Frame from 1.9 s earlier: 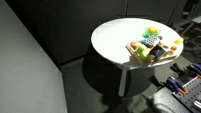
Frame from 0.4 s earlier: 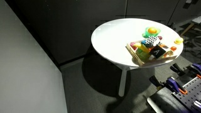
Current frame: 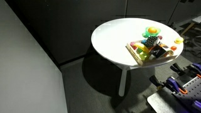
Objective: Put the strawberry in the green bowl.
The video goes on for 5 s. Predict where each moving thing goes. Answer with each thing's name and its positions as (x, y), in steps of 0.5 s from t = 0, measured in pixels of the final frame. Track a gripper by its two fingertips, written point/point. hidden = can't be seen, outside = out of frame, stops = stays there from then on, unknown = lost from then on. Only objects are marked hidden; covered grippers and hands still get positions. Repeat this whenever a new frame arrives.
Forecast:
gripper: (190, 3)/(182, 4) (196, 3)/(187, 2) outside/(192, 5) outside/(192, 8) outside/(192, 9) outside/(193, 14) outside/(190, 22) (196, 26)/(185, 27) (194, 29)/(184, 30) (194, 29)/(184, 30) (192, 33)/(182, 34)

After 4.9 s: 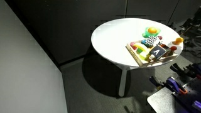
gripper: (193, 32)/(182, 33) (188, 36)/(179, 37) (186, 38)/(177, 40) (185, 41)/(175, 42) (182, 44)/(174, 46) (182, 45)/(174, 48) (181, 45)/(173, 48) (179, 45)/(171, 48) (177, 47)/(171, 49) (176, 47)/(172, 49) (176, 45)/(172, 47)

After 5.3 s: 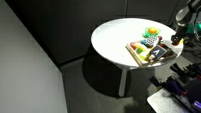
red strawberry: (176, 43) (175, 39) (173, 35) (171, 31) (168, 27) (164, 27) (162, 26) (156, 30) (154, 32) stops
gripper: (177, 43)/(173, 45) (179, 39)/(174, 40) (177, 35)/(172, 36) (173, 31)/(168, 31) (170, 28)/(165, 28) (166, 27)/(161, 28) (164, 27)/(159, 27) (164, 27)/(158, 28) (165, 27)/(157, 28) (166, 28)/(158, 29) (169, 28)/(161, 29)

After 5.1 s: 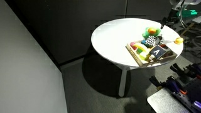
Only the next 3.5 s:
gripper: (170, 28)/(161, 29) (176, 30)/(167, 31) (183, 32)/(173, 33) (187, 32)/(176, 32) (189, 30)/(178, 31) (188, 29)/(177, 29) stops

